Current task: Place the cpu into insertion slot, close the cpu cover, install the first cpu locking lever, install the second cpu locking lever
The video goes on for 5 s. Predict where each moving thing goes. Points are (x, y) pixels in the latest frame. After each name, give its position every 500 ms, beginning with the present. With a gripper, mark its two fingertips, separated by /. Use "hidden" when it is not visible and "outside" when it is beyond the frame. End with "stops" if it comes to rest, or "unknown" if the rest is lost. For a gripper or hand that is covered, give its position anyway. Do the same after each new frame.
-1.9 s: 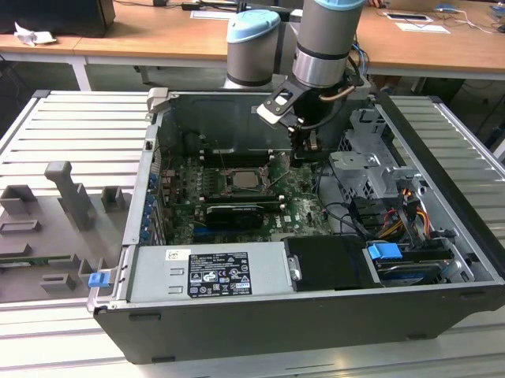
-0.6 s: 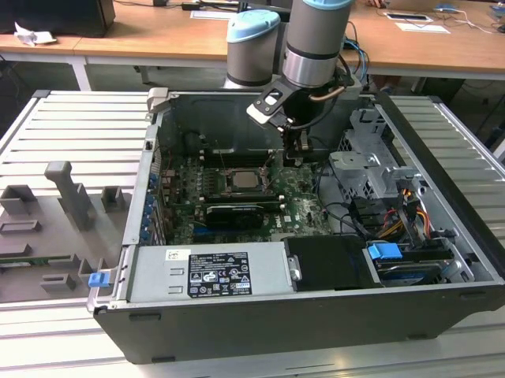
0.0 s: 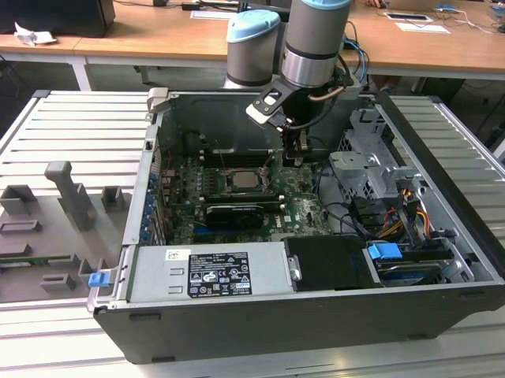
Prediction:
gripper: (288, 168)/(288, 167) (288, 168)/(288, 168) (287, 168)/(286, 168) (285, 168)/(285, 168) (284, 168)/(284, 168) (284, 168)/(284, 168) (282, 168)/(282, 168) (280, 168)/(280, 168) stops

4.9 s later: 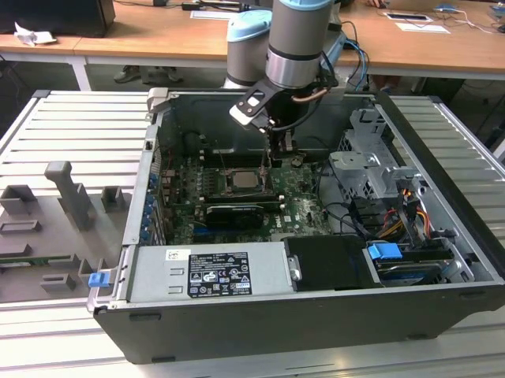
metal CPU socket cover: (264, 167) (262, 167) (256, 172) (245, 180) stops
gripper: (276, 169)/(276, 169) (275, 169)/(275, 169) (272, 169)/(272, 169) (269, 169)/(269, 169) (257, 170)/(257, 170) (250, 171)/(250, 170) (246, 171)/(246, 171) (245, 170)/(245, 170) (246, 163)/(245, 162) (246, 158)/(246, 157) (246, 154)/(246, 153)

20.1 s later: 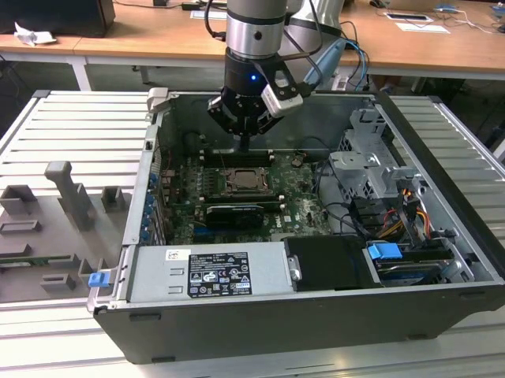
gripper: (244, 154)/(244, 154) (243, 154)/(243, 154) (240, 154)/(240, 154) (240, 154)/(239, 154) (239, 154)/(239, 154) (238, 154)/(238, 154) (236, 154)/(236, 154) (233, 155)/(233, 155) (231, 155)/(231, 155) (226, 158)/(226, 158) (223, 159)/(223, 159)

